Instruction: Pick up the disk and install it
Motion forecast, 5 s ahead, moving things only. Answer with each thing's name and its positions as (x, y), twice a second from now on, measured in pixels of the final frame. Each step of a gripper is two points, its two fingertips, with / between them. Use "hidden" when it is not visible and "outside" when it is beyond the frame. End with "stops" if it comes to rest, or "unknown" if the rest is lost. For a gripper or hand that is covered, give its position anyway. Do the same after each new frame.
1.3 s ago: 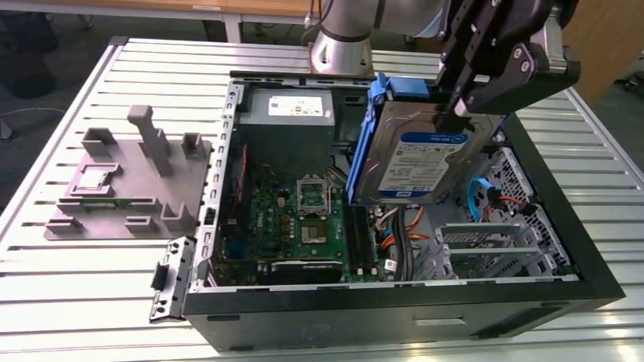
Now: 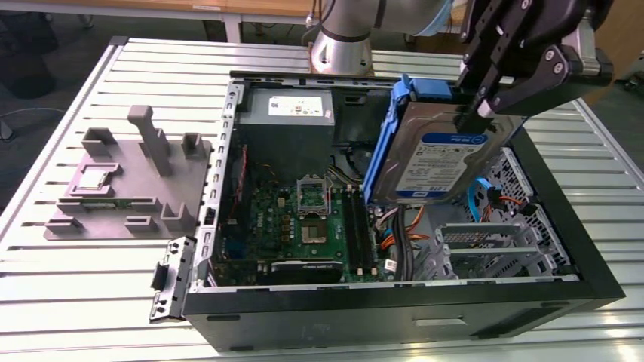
hard disk in blue caddy: (445, 145) (446, 147) (448, 149) (450, 151) (452, 153) (455, 156) (458, 159) (464, 164) (470, 166) (481, 168) (493, 170)
gripper: (455, 105)/(463, 127) (458, 107)/(465, 129) (460, 110)/(467, 132) (462, 113)/(468, 136) (464, 116)/(471, 139) (466, 119)/(473, 142) (471, 124)/(478, 148) (478, 131)/(485, 155) (484, 133)/(492, 157) (498, 134)/(506, 158) (512, 134)/(521, 158)

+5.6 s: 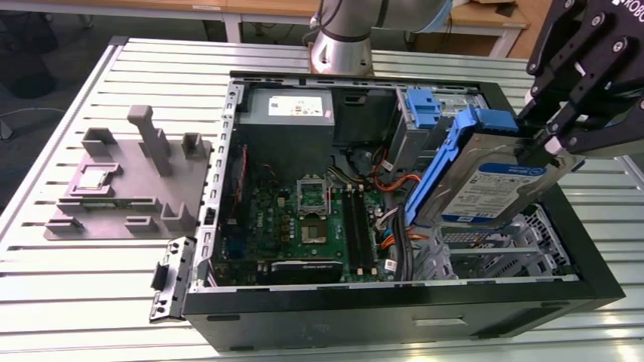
hard disk in blue caddy: (497, 170) (503, 171) (509, 174) (515, 177) (517, 179) (520, 180) (524, 181) (530, 184) (534, 185) (537, 186) (539, 187)
gripper: (515, 134)/(524, 158) (518, 135)/(528, 159) (527, 138)/(537, 162) (532, 140)/(544, 164) (533, 141)/(545, 165) (536, 143)/(548, 167) (541, 145)/(553, 168) (546, 147)/(559, 170) (550, 148)/(564, 172) (554, 149)/(568, 172) (557, 150)/(571, 173)

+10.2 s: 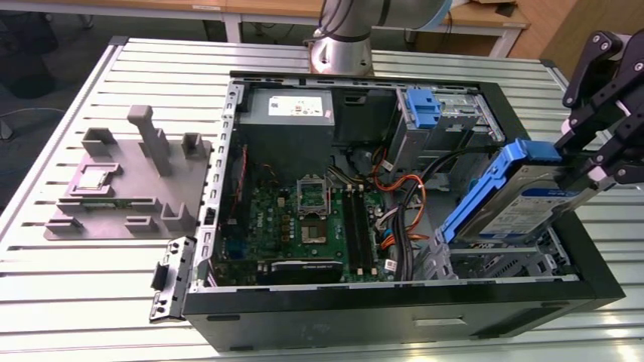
hard disk in blue caddy: (534, 195) (533, 196) (531, 198) (528, 200) (525, 203) (519, 207) (514, 212) (509, 217) (504, 221) (500, 226) (494, 231)
gripper: (551, 159)/(564, 182) (551, 160)/(563, 183) (547, 164)/(559, 187) (547, 164)/(559, 187) (542, 169)/(554, 192) (537, 175)/(548, 197) (532, 181)/(542, 203) (527, 186)/(537, 208) (522, 191)/(532, 213) (517, 196)/(527, 218) (514, 200)/(523, 221)

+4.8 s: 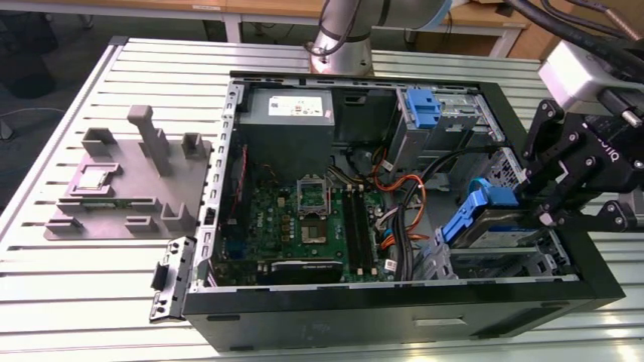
hard disk in blue caddy: (497, 228) (490, 235) (483, 242) (477, 250) stops
gripper: (514, 199)/(524, 221) (514, 200)/(523, 221) (514, 199)/(523, 221) (513, 197)/(525, 224) (507, 198)/(519, 226) (500, 201)/(510, 228) (497, 201)/(508, 227) stops

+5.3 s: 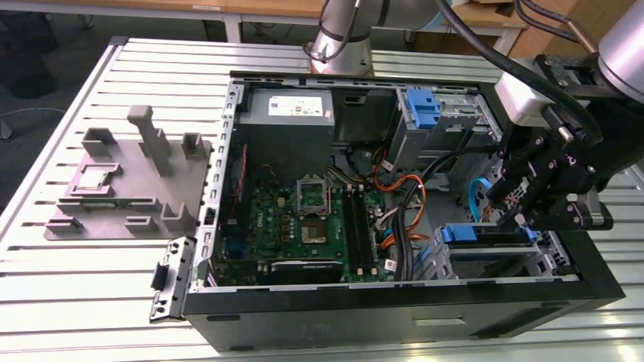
gripper: (493, 196)/(503, 222) (493, 193)/(503, 219) (496, 189)/(506, 215) (492, 182)/(502, 207) (492, 179)/(501, 204) (495, 178)/(505, 203) (497, 180)/(507, 204) (495, 183)/(504, 207) (493, 185)/(502, 210) stops

